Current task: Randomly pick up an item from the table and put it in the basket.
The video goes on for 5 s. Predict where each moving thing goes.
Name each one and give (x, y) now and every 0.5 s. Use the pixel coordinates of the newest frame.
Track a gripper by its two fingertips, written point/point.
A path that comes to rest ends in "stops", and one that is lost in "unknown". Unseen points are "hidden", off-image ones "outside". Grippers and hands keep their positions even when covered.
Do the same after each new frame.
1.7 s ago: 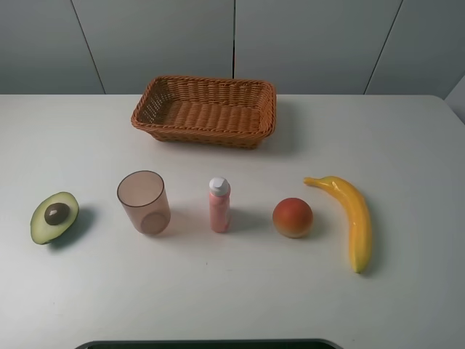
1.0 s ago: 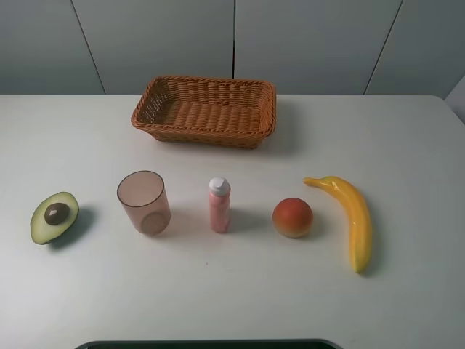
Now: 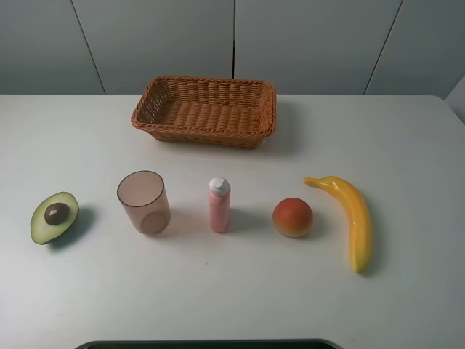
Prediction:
yellow banana: (355, 214) (355, 214) (355, 214) (355, 214) (355, 214) (355, 214) (355, 214) (354, 214) (356, 185) (358, 66) (283, 24)
black robot gripper: outside outside outside (347, 155)/(405, 151) (339, 198)/(393, 192) (334, 217)/(385, 212) (334, 220)/(378, 215) (340, 217)/(373, 213) (349, 188)/(372, 183) (350, 69)/(374, 63) (275, 27)/(297, 21)

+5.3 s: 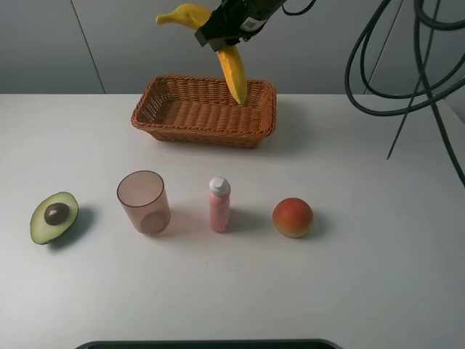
yellow banana: (220, 42) (209, 79) (209, 79) (214, 83) (212, 107) stops
black robot gripper: (214, 50)/(234, 43) (203, 85)/(220, 79) (203, 87)/(221, 81) (199, 91)/(223, 85) (199, 97)/(214, 97) (244, 57)/(256, 54) (288, 17)/(299, 11) outside outside outside outside

